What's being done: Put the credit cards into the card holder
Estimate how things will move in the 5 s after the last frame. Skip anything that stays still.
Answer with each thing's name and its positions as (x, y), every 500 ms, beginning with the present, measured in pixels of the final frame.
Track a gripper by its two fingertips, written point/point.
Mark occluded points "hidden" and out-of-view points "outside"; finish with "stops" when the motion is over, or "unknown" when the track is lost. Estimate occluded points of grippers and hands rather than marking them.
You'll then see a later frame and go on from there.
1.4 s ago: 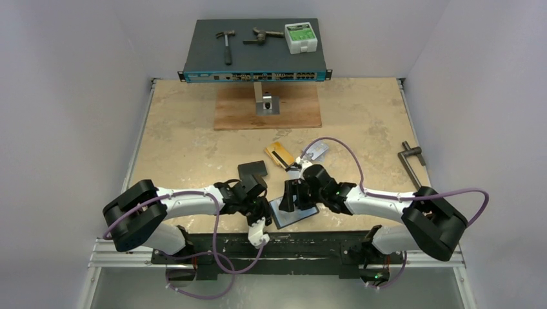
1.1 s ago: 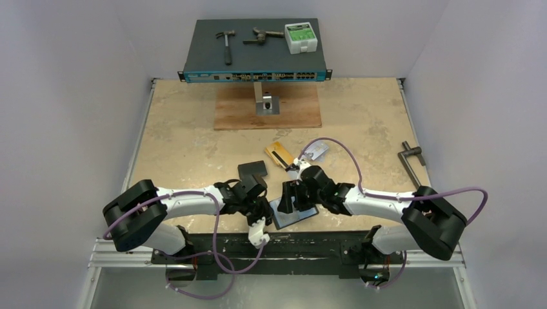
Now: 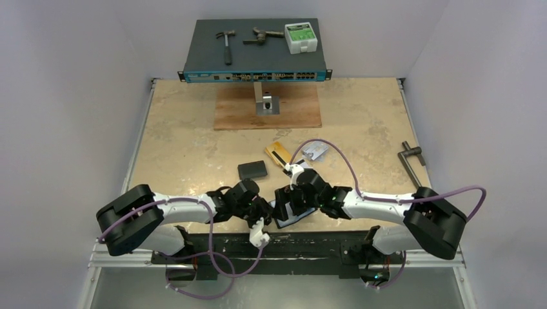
robot's right gripper: (272, 216)/(287, 207) (272, 212)/(290, 202) (277, 219)/(296, 210) (272, 216)/(291, 208) (274, 214)/(292, 206) (274, 219)/(292, 210) (271, 220)/(289, 211) (272, 223)/(292, 213) (290, 214)/(313, 208) (304, 211)/(329, 210) (310, 210)/(328, 210)

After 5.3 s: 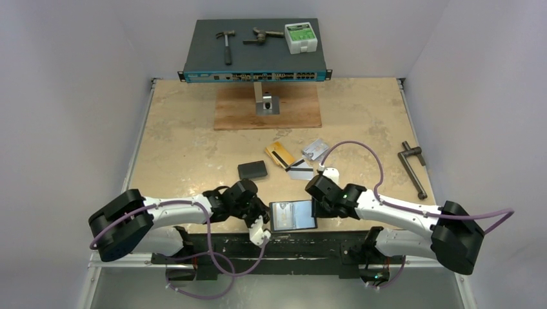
black folding card holder: (293, 216) (291, 216) (291, 216) (291, 218) (292, 218) (277, 220) (270, 223) (270, 223) (273, 221) (279, 218) (283, 217)
robot's left gripper: (270, 210)/(268, 212) (270, 214)/(268, 215) (270, 215)/(268, 216) (270, 215)/(269, 216) (284, 206)/(283, 208) (297, 206)/(296, 208) (250, 167)/(249, 170) (228, 210)/(226, 213) (246, 222)/(240, 227) (269, 211)/(263, 216) (282, 210)/(275, 214)
robot's right gripper: (313, 212)/(322, 212) (312, 212)/(318, 212) (315, 212)/(316, 212) (313, 211)/(314, 211) (311, 211)/(313, 211) (297, 209)/(298, 209) (293, 209)/(294, 209) (293, 210)/(294, 210) (293, 210)/(294, 210) (292, 210)/(294, 210) (298, 215)/(299, 215)

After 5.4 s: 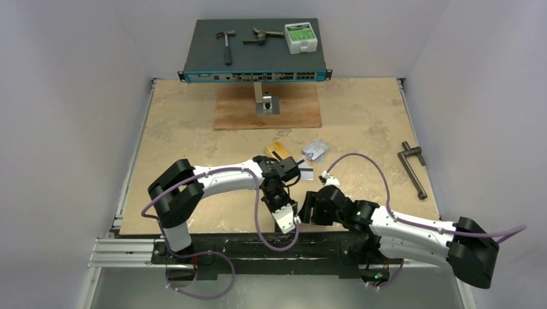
robot's left gripper: (284, 210)/(279, 213) (283, 206)/(280, 211) (283, 207)/(282, 212) (288, 189)/(289, 196) (275, 175)/(277, 181) (276, 191)/(276, 199) (282, 212)/(278, 220) stops
robot's right gripper: (297, 217)/(311, 218) (302, 218)/(315, 220) (300, 214)/(312, 216) (301, 213)/(305, 213) (294, 221)/(295, 221) (296, 221)/(296, 221) (292, 220)/(296, 220) (287, 209)/(299, 209) (290, 209)/(299, 208) (291, 212)/(298, 211) (296, 208)/(298, 208)

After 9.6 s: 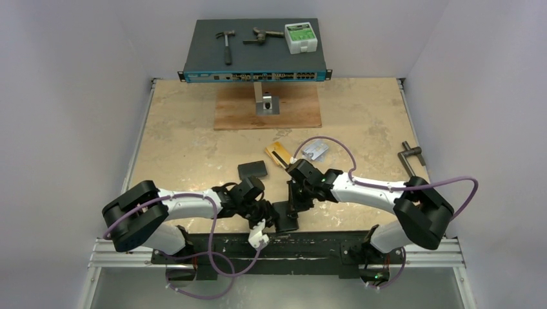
robot's right gripper: (288, 212)/(289, 212) (289, 212)/(289, 212) (283, 202)/(308, 199) (295, 193)/(312, 190) (292, 211)/(304, 204) (291, 213)/(298, 209) stops

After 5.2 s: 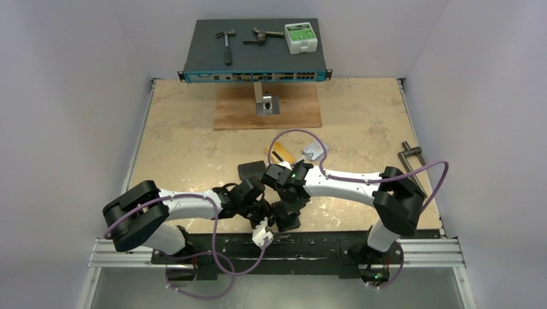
robot's right gripper: (294, 210)/(296, 209) (297, 211)/(298, 211) (292, 211)/(294, 211) (289, 211)/(290, 211) (289, 213)/(290, 213) (288, 213)/(289, 213) (286, 213)/(287, 213) (285, 212)/(286, 212) (279, 209)/(288, 208) (287, 209)/(296, 206) (291, 210)/(299, 206)

